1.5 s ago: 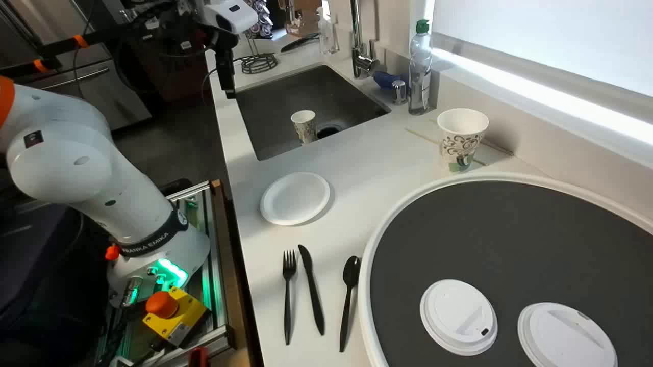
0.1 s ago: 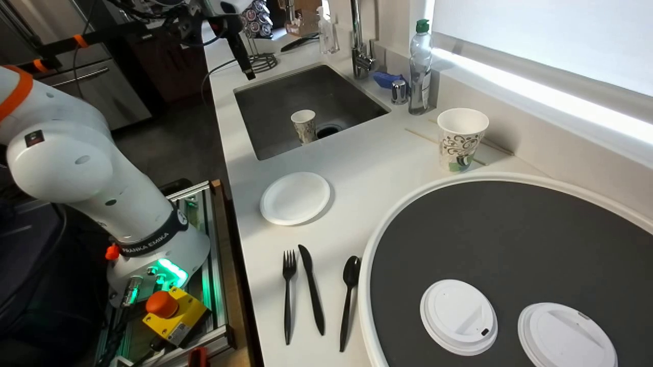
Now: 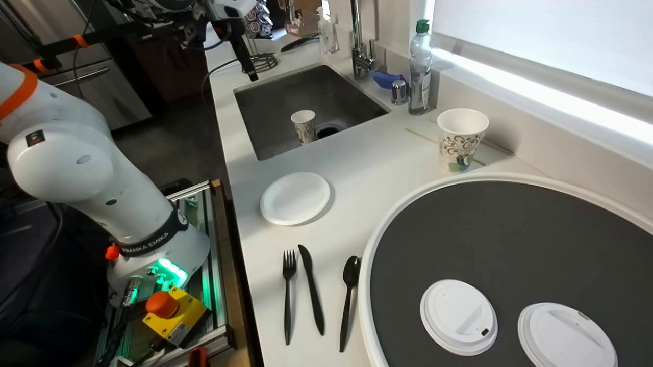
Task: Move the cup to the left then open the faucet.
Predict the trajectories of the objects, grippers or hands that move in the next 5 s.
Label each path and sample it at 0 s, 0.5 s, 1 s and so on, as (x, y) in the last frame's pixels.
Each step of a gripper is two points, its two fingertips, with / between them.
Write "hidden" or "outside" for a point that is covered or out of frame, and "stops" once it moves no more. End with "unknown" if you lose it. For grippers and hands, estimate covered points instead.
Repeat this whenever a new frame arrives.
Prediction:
gripper: (255, 80)/(248, 65) (258, 82)/(252, 67) (265, 88)/(260, 74) (273, 101)/(267, 87) (283, 108)/(275, 95) (288, 112)/(279, 100) (289, 113)/(280, 101) (295, 121)/(286, 110) (303, 123)/(296, 113) (303, 126)/(300, 123) (299, 120)/(298, 120)

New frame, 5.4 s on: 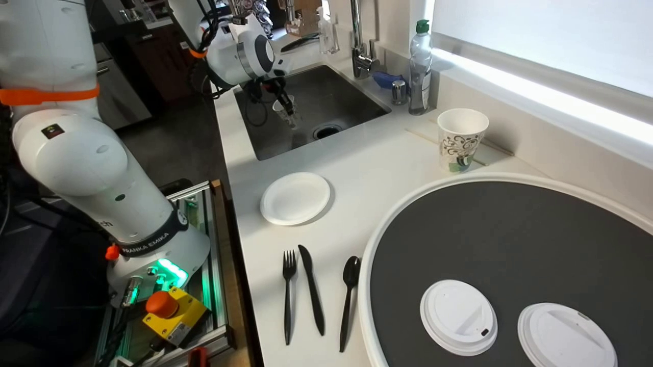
small patterned paper cup: (287, 112) (285, 115) (292, 112) (294, 112) (299, 111) (302, 110) (305, 109) (308, 109) (310, 108) stops
gripper: (291, 114)/(290, 113) (288, 116)/(288, 116) (295, 113)/(295, 112) (298, 112)/(298, 112) (302, 111)/(302, 110) (306, 109)/(305, 109) (309, 108)/(308, 108) (312, 108)/(311, 107) (315, 108)/(315, 108) stops

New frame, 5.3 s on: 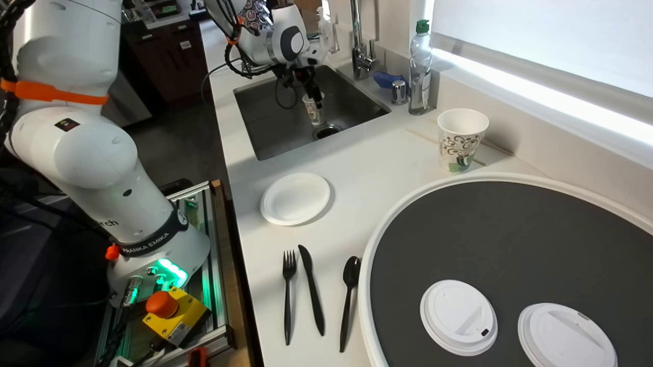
gripper: (320, 107)/(312, 98) (320, 98)/(313, 88) (317, 96)/(310, 85) (338, 90)/(332, 79) (362, 82)/(356, 69) (369, 70)/(363, 56) (372, 66)/(366, 50) (377, 61)/(371, 44) (383, 58)/(378, 44) (386, 56)/(381, 43) (384, 55)/(378, 38)

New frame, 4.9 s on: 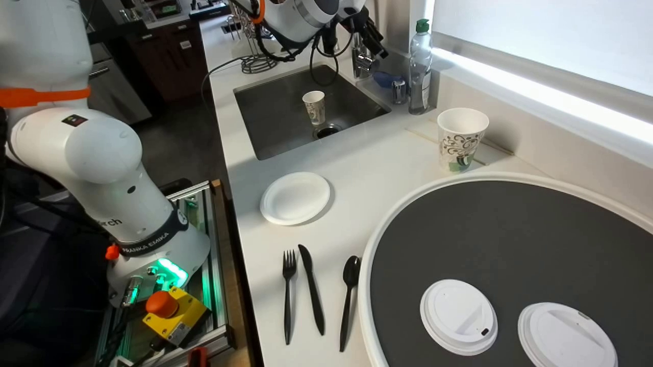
gripper: (386, 56)/(380, 41) (381, 56)/(375, 40) (382, 58)/(377, 45) (381, 58)/(376, 45) (381, 59)/(375, 43) (380, 58)/(374, 43) (379, 56)/(373, 41) (375, 53)/(369, 36) (375, 53)/(368, 35) (377, 54)/(370, 34) (378, 50)/(371, 29)

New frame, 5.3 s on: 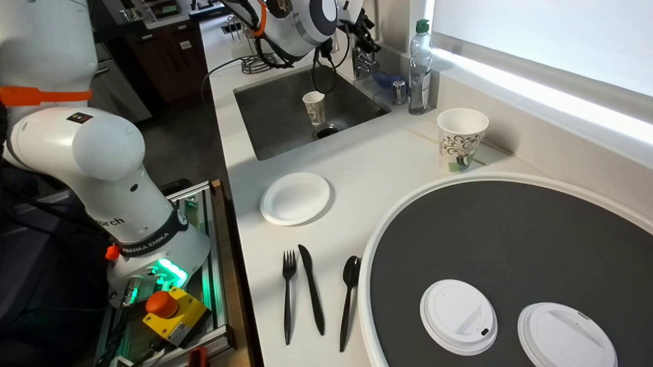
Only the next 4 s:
gripper: (378, 49)/(371, 28) (377, 50)/(371, 28) (378, 43)/(375, 27) (378, 42)/(373, 21) (380, 42)/(374, 18) (389, 41)/(383, 20) (381, 52)/(375, 37) (366, 49)/(356, 34) (321, 48)/(306, 32)

